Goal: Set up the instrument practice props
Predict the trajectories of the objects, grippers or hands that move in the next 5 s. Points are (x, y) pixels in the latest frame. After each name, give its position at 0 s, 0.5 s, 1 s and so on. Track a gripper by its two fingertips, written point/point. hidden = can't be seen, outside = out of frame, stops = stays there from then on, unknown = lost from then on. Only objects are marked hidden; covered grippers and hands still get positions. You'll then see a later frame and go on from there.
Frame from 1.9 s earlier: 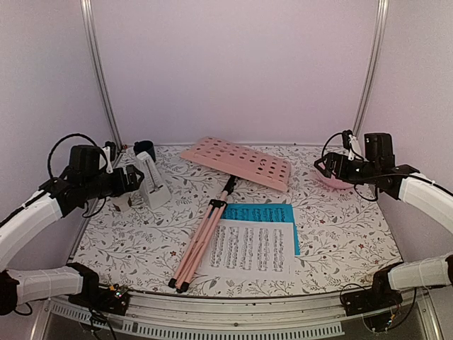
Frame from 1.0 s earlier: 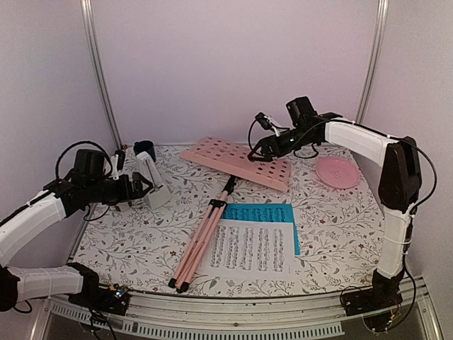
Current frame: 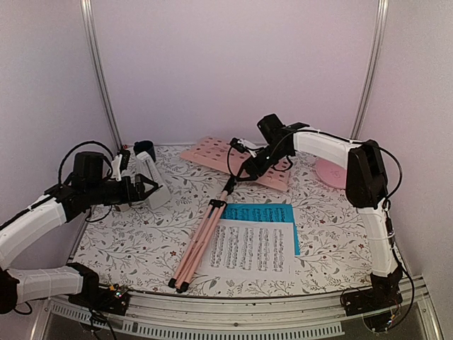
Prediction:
pink music stand: (228, 190) (228, 190) (229, 188) (220, 160) (201, 116) (187, 93) (177, 92) (178, 94) (164, 98) (153, 102) (154, 102)
robot's left gripper: (140, 191)/(158, 186) (140, 191)/(158, 186) (139, 190)/(157, 185) (130, 180)/(148, 177) (135, 174)/(147, 178) (153, 172)/(162, 179) (170, 170)/(175, 176) (174, 171)/(176, 173) (168, 178)/(169, 180) stops
robot's right gripper: (237, 180)/(242, 175) (237, 180)/(240, 177) (237, 177)/(237, 177) (230, 153)/(230, 153) (210, 111)/(210, 111) (190, 106)/(190, 106) (182, 114)/(182, 114) (184, 116)/(184, 116) (175, 123)/(177, 108) (170, 126)/(192, 70) (191, 198)/(218, 140)

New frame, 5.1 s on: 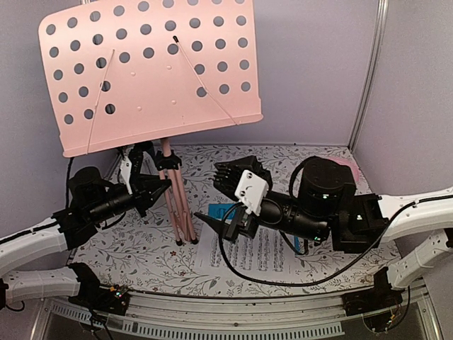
pink music stand: (154, 102) (154, 102) (155, 102) (153, 103) (147, 105) (144, 99) (163, 85) (197, 72) (216, 74) (223, 73) (234, 70)
white sheet music: (247, 249) (247, 249) (247, 249) (247, 249) (253, 248) (257, 247) stops
robot's left gripper: (168, 179)/(170, 182) (168, 179)/(170, 182) (168, 179)/(170, 182) (167, 178)/(169, 180) (162, 183)/(164, 185) (159, 176)/(161, 179) (175, 158)/(177, 160) (206, 135)/(208, 137) (219, 134)/(221, 135) (222, 130)/(224, 132) (227, 129)/(228, 130)
robot's right gripper: (195, 211)/(217, 165) (182, 207)/(196, 186) (173, 195)/(182, 183) (178, 190)/(180, 188) (179, 194)/(181, 191) (183, 188)/(185, 185) (201, 167)/(203, 165) (234, 143)/(236, 141) (246, 141)/(248, 139) (247, 138)/(249, 136) (251, 138)/(252, 137)

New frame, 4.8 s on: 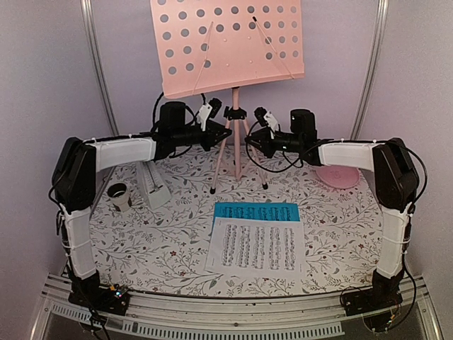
pink music stand: (231, 70) (238, 69) (271, 64) (268, 65) (264, 66) (263, 67) (262, 67) (259, 67) stops
robot's left gripper: (225, 129)/(227, 131) (228, 128)/(230, 130) (208, 121)/(213, 124) (209, 128)/(215, 133) (221, 144)/(229, 154) (234, 163)/(243, 172) (246, 158)/(250, 162) (243, 162)/(245, 163) (242, 162)/(243, 164) (240, 165)/(243, 169) (240, 168)/(241, 170)
robot's right gripper: (250, 138)/(251, 136) (252, 138)/(253, 136) (273, 131)/(276, 128) (273, 130)/(274, 129) (268, 132)/(269, 131) (269, 132)/(270, 130) (269, 131)/(270, 130) (262, 142)/(272, 132) (265, 158)/(277, 146) (265, 172)/(272, 165) (266, 169)/(269, 165)

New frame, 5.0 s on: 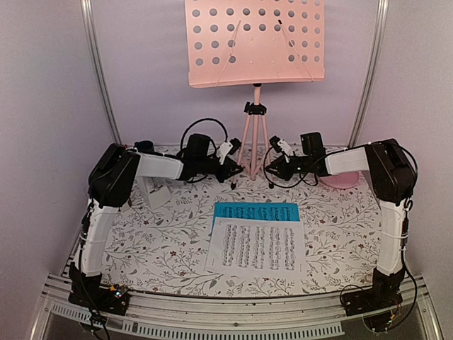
pink music stand: (256, 67) (251, 69) (246, 71) (236, 72) (217, 73) (203, 74) (212, 76) (220, 77) (226, 75) (231, 76) (241, 75)
robot's left gripper: (239, 168)/(241, 170) (234, 172)/(236, 174) (227, 177)/(228, 179) (213, 181)/(215, 183) (199, 186)/(201, 187) (194, 188)/(196, 190) (195, 196)/(197, 197) (199, 192)/(201, 193) (200, 190)/(202, 191) (204, 189)/(206, 191) (211, 188)/(213, 189)
robot's right gripper: (267, 168)/(269, 166) (269, 172)/(270, 171) (271, 178)/(272, 176) (265, 177)/(266, 176) (255, 176)/(257, 175) (252, 173)/(254, 172) (257, 179)/(258, 177) (265, 174)/(266, 172) (269, 175)/(271, 173) (276, 181)/(278, 179) (285, 185)/(287, 183)

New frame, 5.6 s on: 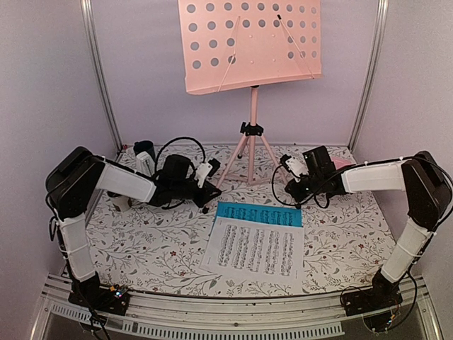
pink music stand: (253, 75) (260, 76) stops
white sheet music: (256, 250) (256, 250) (256, 250) (256, 250) (256, 250) (256, 250) (256, 250) (256, 250) (256, 250) (257, 246) (249, 220)
robot's left gripper: (216, 191)/(218, 192) (222, 191)/(224, 193) (225, 191)/(227, 193) (204, 193)/(219, 201) (185, 208)/(199, 212) (189, 244)/(200, 243) (192, 259)/(200, 257) (193, 263)/(200, 261) (201, 266)/(206, 265) (210, 263)/(210, 263) (215, 234)/(215, 234)
robot's right gripper: (289, 190)/(292, 189) (294, 191)/(297, 189) (298, 191)/(300, 189) (298, 212)/(314, 204) (289, 193)/(310, 187) (281, 221)/(296, 218) (280, 230)/(295, 228) (284, 225)/(298, 223) (283, 229)/(294, 228) (281, 236)/(292, 235) (281, 207)/(294, 198)

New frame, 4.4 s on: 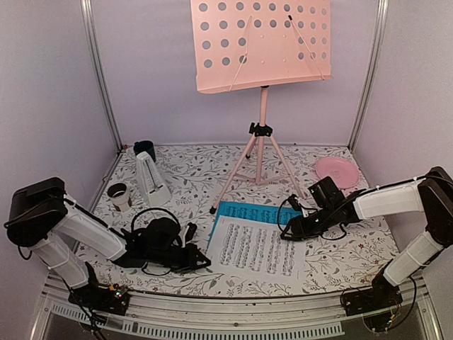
white sheet music: (258, 249) (250, 223) (246, 213) (247, 228) (248, 244) (247, 243) (248, 215) (247, 197) (255, 196) (262, 196) (282, 180)
robot's left gripper: (209, 264)/(210, 263) (218, 238)/(218, 238) (201, 218)/(201, 218) (200, 221)/(200, 221) (204, 211)/(204, 211) (211, 184)/(211, 184) (220, 171)/(220, 171) (216, 169)/(216, 169) (220, 171)/(220, 171) (223, 167)/(223, 167) (209, 164)/(223, 175)
robot's right gripper: (282, 237)/(292, 236) (280, 211)/(294, 204) (288, 187)/(294, 164) (283, 203)/(279, 171) (278, 235)/(273, 207) (273, 228)/(276, 203) (269, 220)/(276, 196) (261, 221)/(276, 195) (263, 224)/(280, 198) (275, 202)/(276, 200) (309, 167)/(309, 167)

